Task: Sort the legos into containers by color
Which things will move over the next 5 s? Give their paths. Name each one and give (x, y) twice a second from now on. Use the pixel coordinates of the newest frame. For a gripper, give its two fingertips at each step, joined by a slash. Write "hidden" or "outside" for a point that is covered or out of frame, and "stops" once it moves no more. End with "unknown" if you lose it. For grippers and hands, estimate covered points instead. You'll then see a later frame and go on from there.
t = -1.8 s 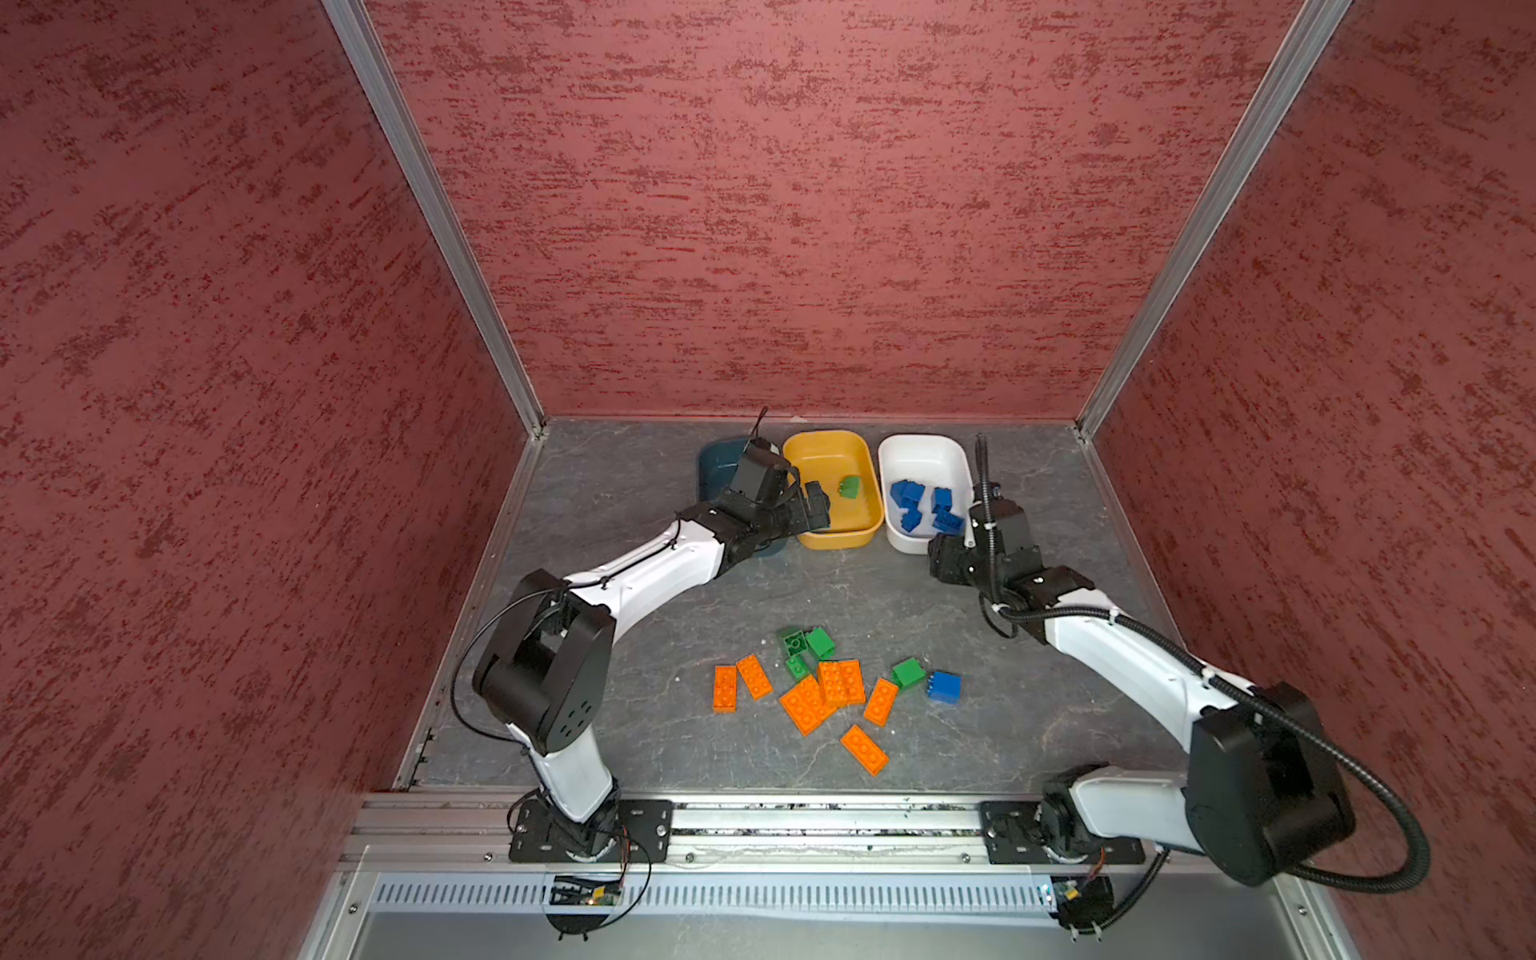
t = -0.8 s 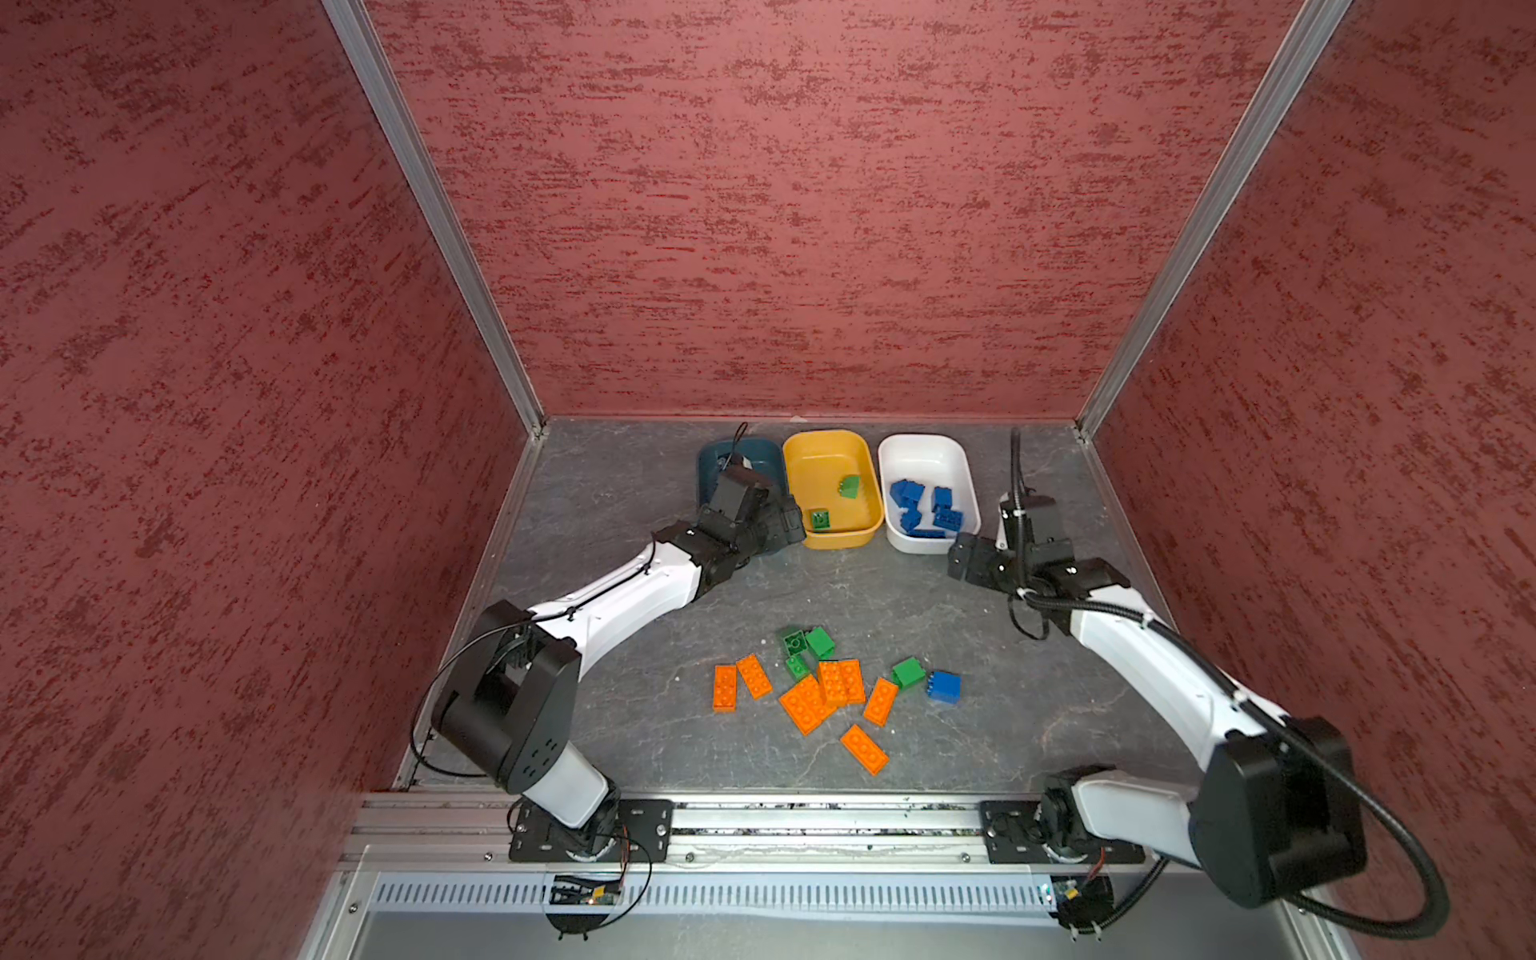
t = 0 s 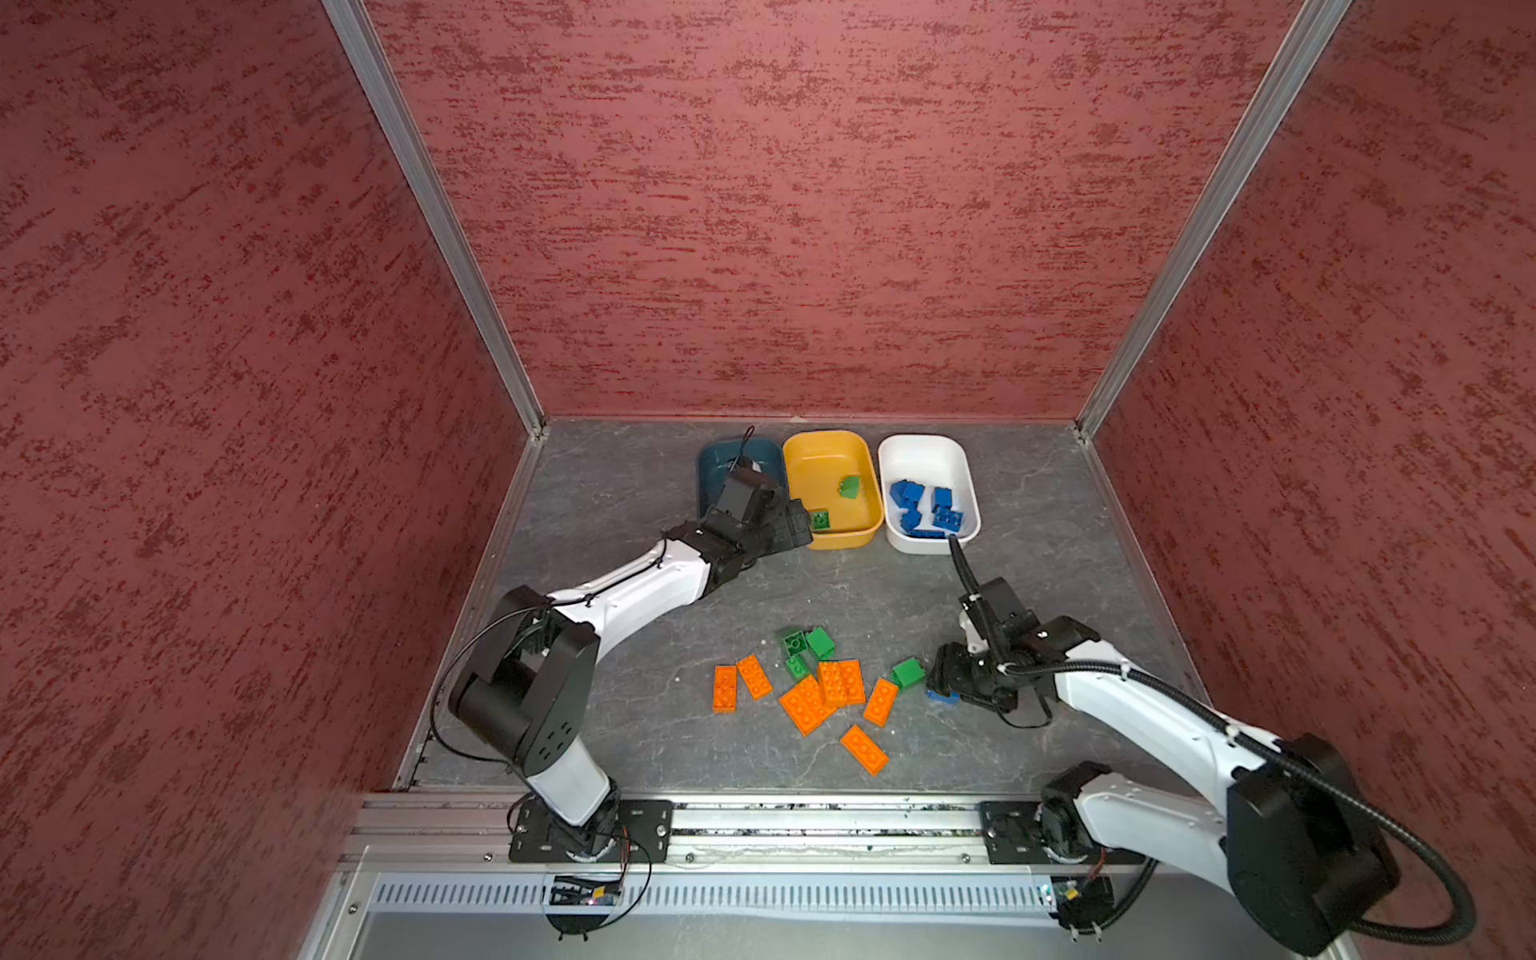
blue square brick: (943, 686) hidden hidden hidden hidden hidden hidden hidden (919, 514) stops
green brick: (794, 641) (794, 641) (794, 641) hidden hidden hidden hidden hidden hidden hidden (811, 480)
robot's left gripper: (756, 531)/(807, 517) (762, 532)/(814, 521) (770, 542)/(824, 541) (757, 601)/(813, 613) (765, 637)/(807, 650) (772, 633)/(806, 654) (781, 630)/(804, 647) (811, 536)/(838, 542) (815, 466)/(853, 462) (804, 491)/(859, 488) (772, 553)/(829, 551)
robot's right gripper: (926, 686)/(962, 697) (929, 687)/(958, 692) (938, 646)/(963, 649) (927, 530)/(950, 534) (905, 484)/(958, 493) (913, 492)/(966, 500) (918, 495)/(972, 504) (918, 503)/(972, 513) (934, 515)/(985, 531) (938, 516)/(983, 543) (951, 523)/(996, 552)

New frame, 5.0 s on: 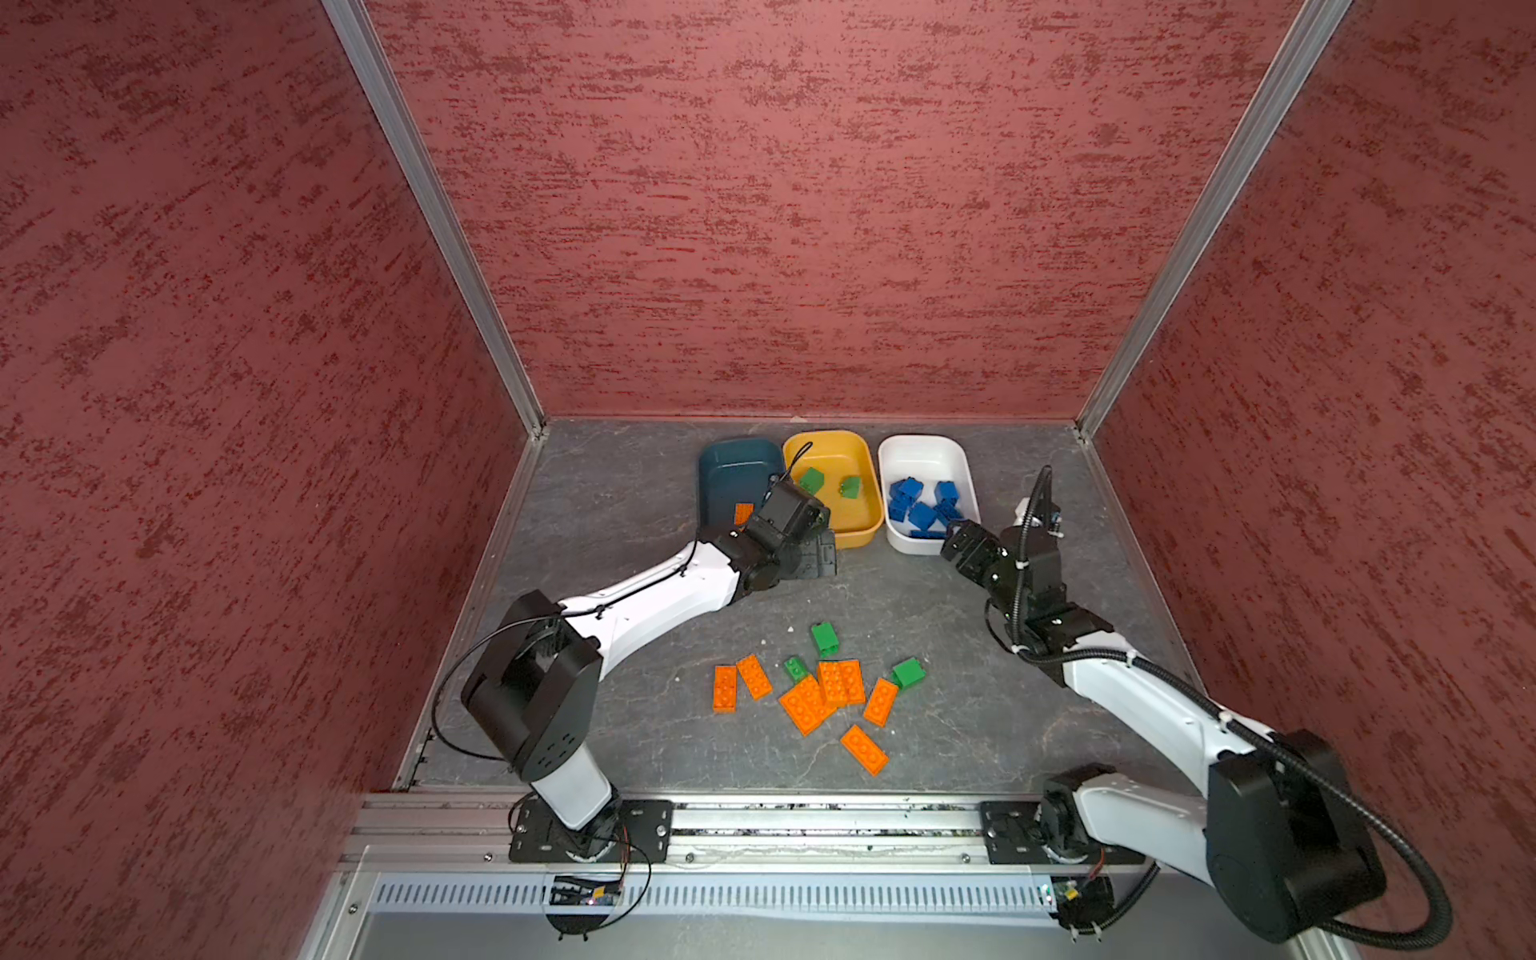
orange brick: (725, 686) (725, 686) hidden hidden hidden (766, 499) hidden (761, 490) stops
robot's left gripper: (772, 553)/(829, 551) (715, 647)/(773, 638) (697, 711)/(737, 707) (719, 688)/(739, 688) (732, 536)/(749, 531) (746, 483)/(778, 473) (731, 498)/(785, 484) (700, 590)/(760, 574) (699, 683)/(755, 668) (722, 686)/(766, 679) (741, 666)/(759, 664)
robot's right gripper: (951, 523)/(996, 552) (964, 526)/(1011, 555) (959, 532)/(1006, 560) (961, 529)/(1008, 557) (963, 528)/(1010, 556) (955, 534)/(1003, 559) (953, 540)/(1001, 566) (959, 535)/(1007, 562) (960, 528)/(1005, 556) (959, 528)/(1004, 557) (910, 562)/(956, 573)

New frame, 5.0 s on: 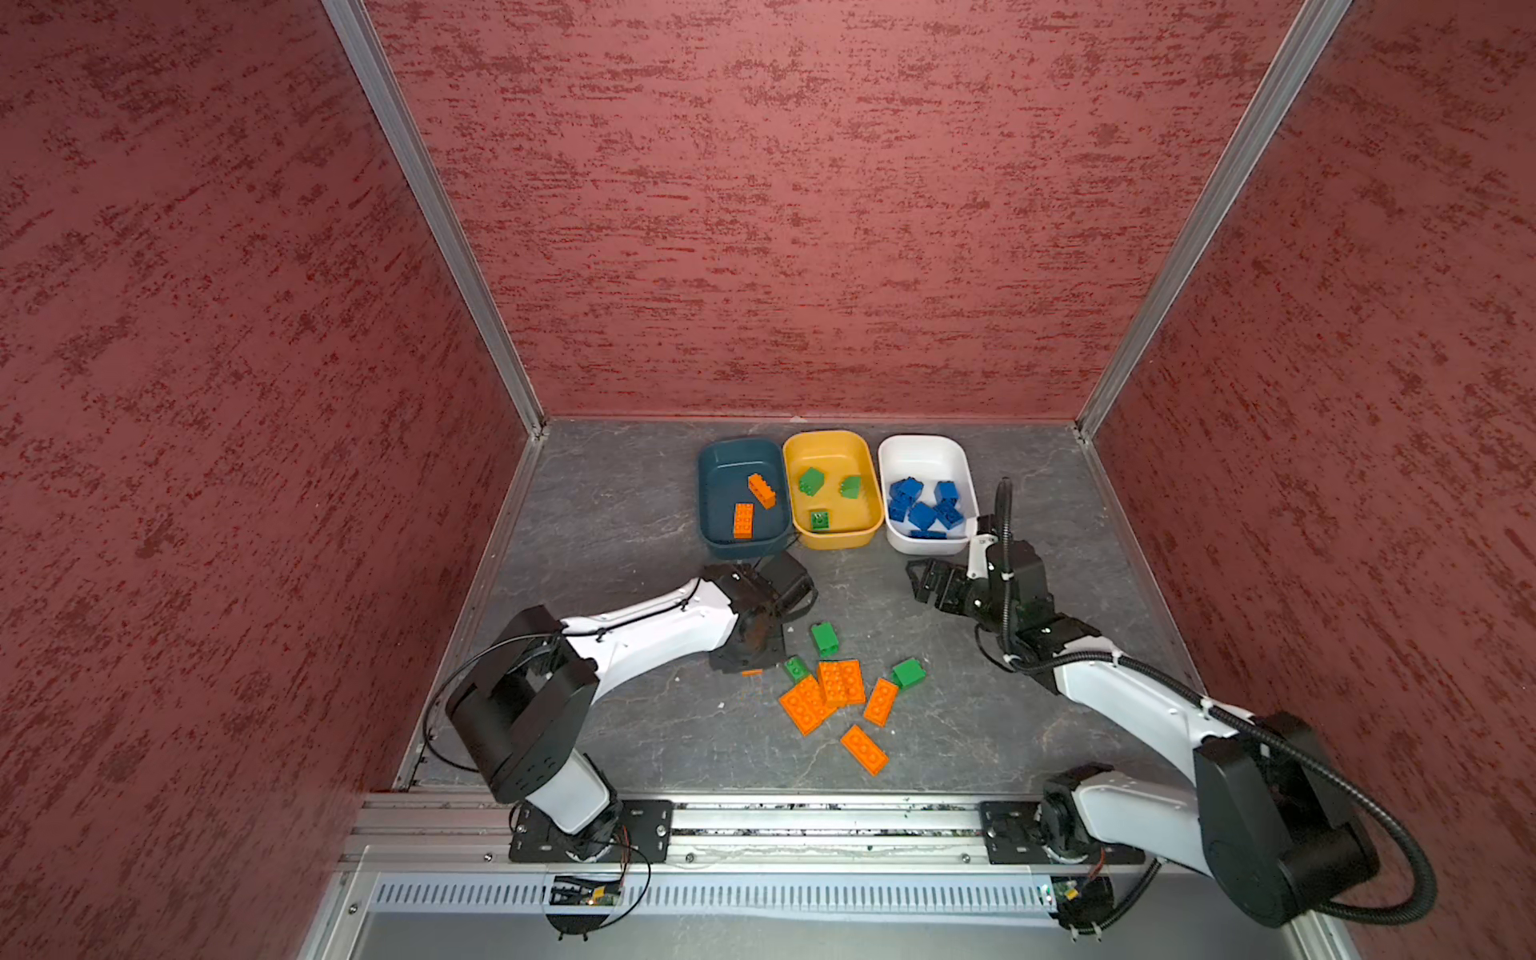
green brick: (823, 636) (823, 636) (823, 636) hidden hidden (835, 487) stops
orange brick: (749, 662) hidden hidden (730, 475) stops
orange brick: (881, 701) (881, 701) (881, 701) (881, 701) (881, 701) (881, 701) (881, 701) (886, 668) (826, 538) (834, 585) (837, 616)
robot's left gripper: (741, 658)/(760, 656) (734, 498)/(762, 489) (713, 528)/(767, 509) (696, 607)/(750, 582) (745, 661)/(799, 655) (774, 664)/(810, 665) (773, 675)/(812, 679) (786, 680)/(812, 683) (786, 669)/(802, 671) (773, 661)/(789, 663) (773, 655)/(788, 656)
robot's right gripper: (906, 567)/(952, 577) (844, 660)/(881, 651) (817, 675)/(847, 663) (819, 642)/(838, 634) (836, 504)/(853, 502) (852, 543)/(896, 537) (879, 673)/(925, 667) (902, 678)/(930, 673) (844, 532)/(867, 529) (854, 563)/(876, 558) (857, 604)/(895, 594)

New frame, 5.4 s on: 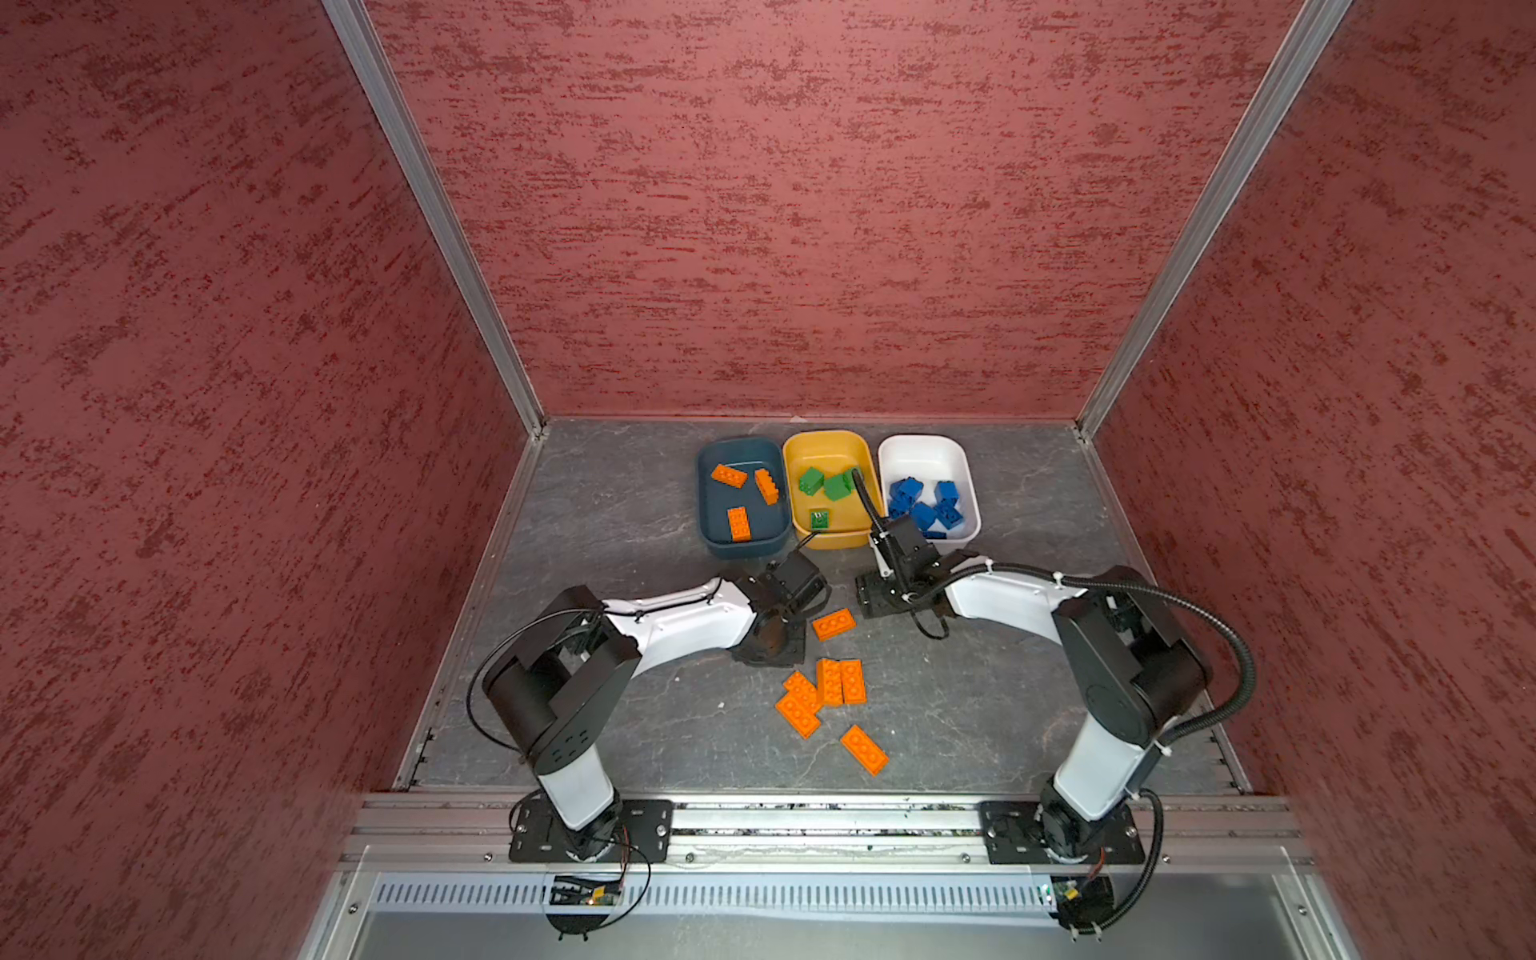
orange brick: (833, 624) (833, 624) (833, 624) (833, 624) (833, 624) (833, 624) (833, 624) (833, 624) hidden (754, 515) (756, 502)
robot's left gripper: (773, 655)/(786, 655) (774, 641)/(790, 641) (761, 628)/(802, 632) (777, 627)/(802, 639) (789, 590)/(805, 597) (816, 500)/(866, 507) (814, 581)/(852, 611) (830, 611)/(850, 632) (795, 537)/(811, 543) (729, 502)/(779, 497) (792, 646)/(847, 671)
robot's right gripper: (860, 598)/(898, 591) (854, 550)/(875, 544) (826, 512)/(875, 504) (866, 516)/(922, 513) (870, 550)/(924, 545) (887, 549)/(942, 555) (903, 556)/(960, 565) stops

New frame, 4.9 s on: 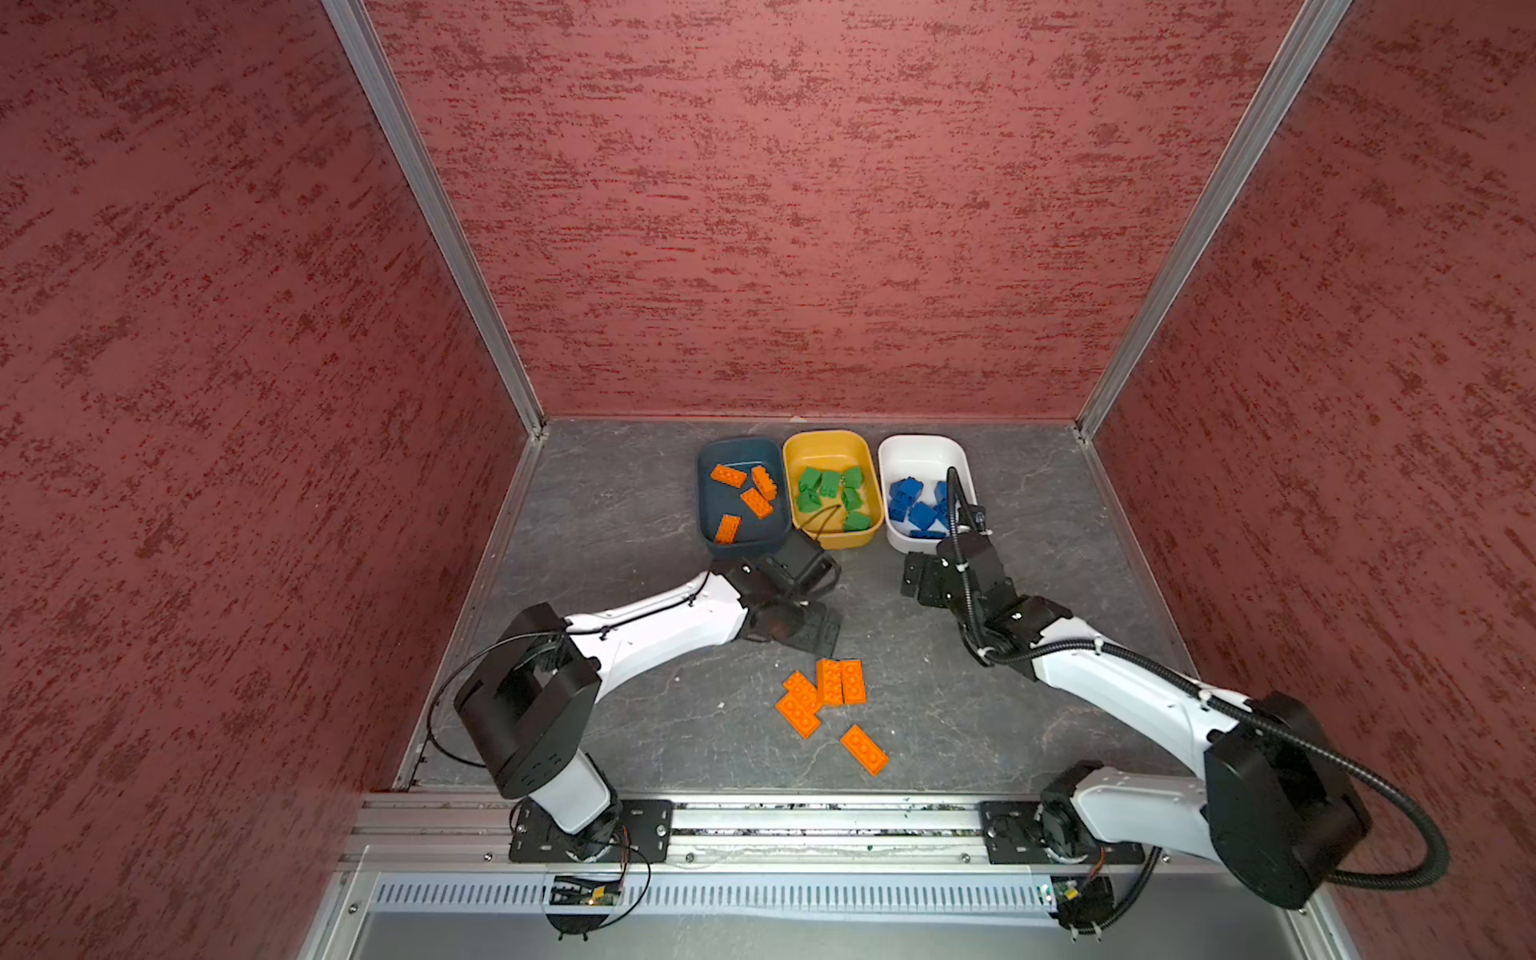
orange brick: (830, 684) hidden hidden hidden hidden (758, 523) stops
orange brick: (804, 691) (802, 696) (787, 678) (778, 667) (778, 667) (778, 667) hidden hidden (727, 499) (727, 499) hidden
robot's left gripper: (777, 621)/(832, 638) (809, 677)/(848, 705) (802, 666)/(820, 677) (744, 543)/(764, 541) (728, 550)/(780, 543) (744, 668)/(792, 668) (761, 642)/(778, 643) (727, 496)/(765, 491) (813, 585)/(868, 605) (833, 658)/(867, 683) (806, 611)/(821, 618)
robot's right gripper: (908, 560)/(965, 568) (907, 562)/(963, 570) (907, 562)/(964, 570) (906, 563)/(963, 571) (906, 564)/(963, 571) (899, 559)/(955, 566) (899, 559)/(955, 566) (897, 557)/(954, 563) (920, 575)/(975, 590) (941, 569)/(995, 591) (881, 634)/(932, 631)

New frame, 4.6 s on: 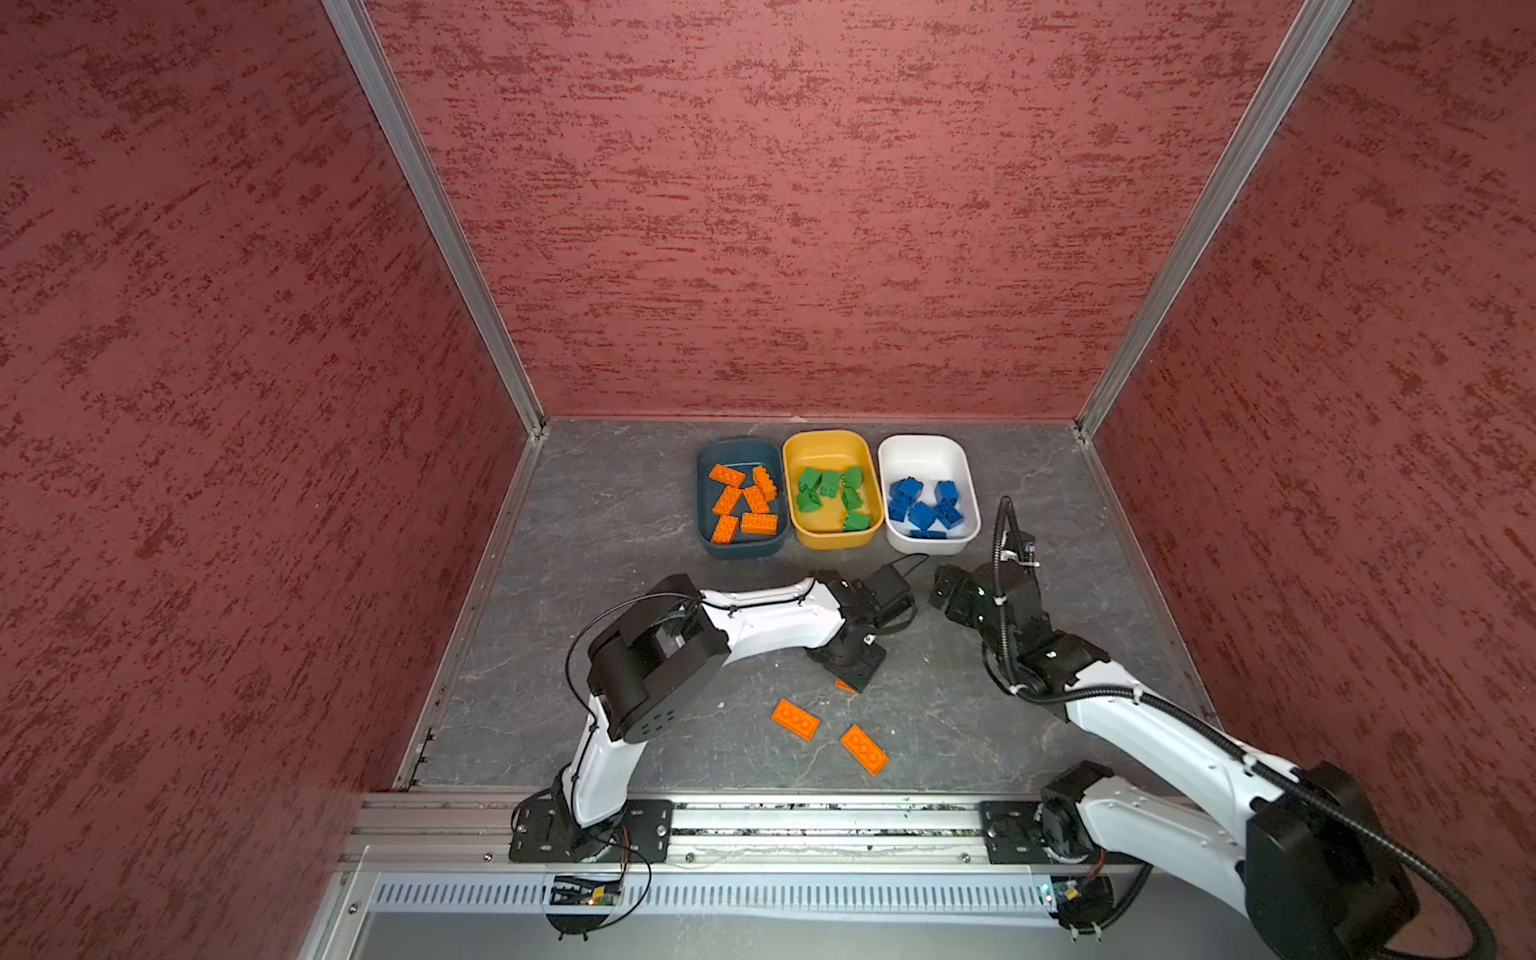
orange brick: (797, 718) (797, 718) (797, 718) (797, 718) (797, 718) hidden hidden hidden hidden hidden (739, 499)
orange brick: (852, 674) hidden hidden (746, 530) stops
orange brick: (864, 749) hidden hidden (859, 650) (799, 570) (755, 518) stops
robot's left gripper: (836, 661)/(861, 680) (782, 558)/(798, 562) (722, 494)/(773, 487) (700, 529)/(757, 524) (742, 584)/(796, 607) (749, 668)/(807, 682) (769, 711)/(821, 747) (776, 701)/(808, 727) (726, 495)/(762, 492) (703, 486)/(757, 476) (561, 574)/(620, 550)
robot's right gripper: (938, 570)/(993, 590) (865, 668)/(912, 656) (844, 769)/(879, 734) (862, 737)/(876, 724) (787, 537)/(802, 531) (739, 506)/(785, 489) (836, 537)/(890, 532) (857, 522)/(914, 523) (905, 533)/(963, 543) (1020, 539)/(1080, 565) (1036, 541)/(1094, 562)

